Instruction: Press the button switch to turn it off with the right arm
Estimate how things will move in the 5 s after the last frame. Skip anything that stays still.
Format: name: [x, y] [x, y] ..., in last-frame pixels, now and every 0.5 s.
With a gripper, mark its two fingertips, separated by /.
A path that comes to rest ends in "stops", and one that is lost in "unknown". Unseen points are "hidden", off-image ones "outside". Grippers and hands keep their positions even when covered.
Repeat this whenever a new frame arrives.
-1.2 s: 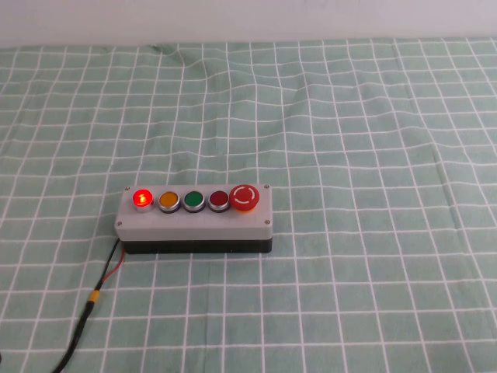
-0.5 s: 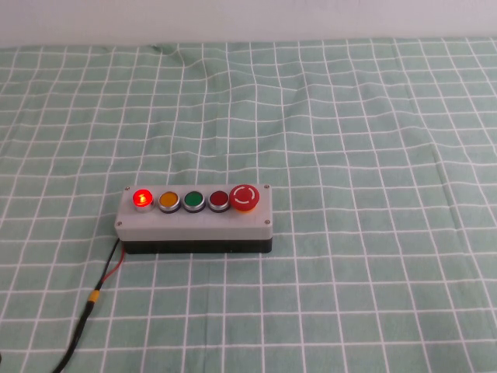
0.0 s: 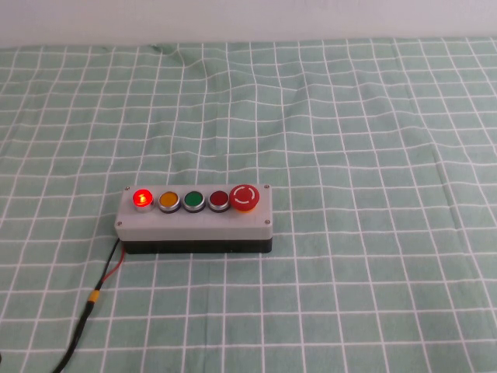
robot's right gripper: outside outside outside outside [388, 38]/[389, 38] [233, 101]/[233, 100] [171, 141]/[171, 141] [123, 168]/[123, 168] [138, 180]/[138, 180] [187, 24]/[187, 24] [357, 128]/[357, 128]

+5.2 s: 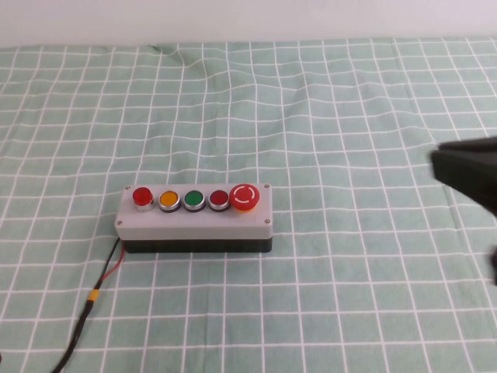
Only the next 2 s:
robot's right gripper: [435, 160]/[435, 160] outside outside outside outside

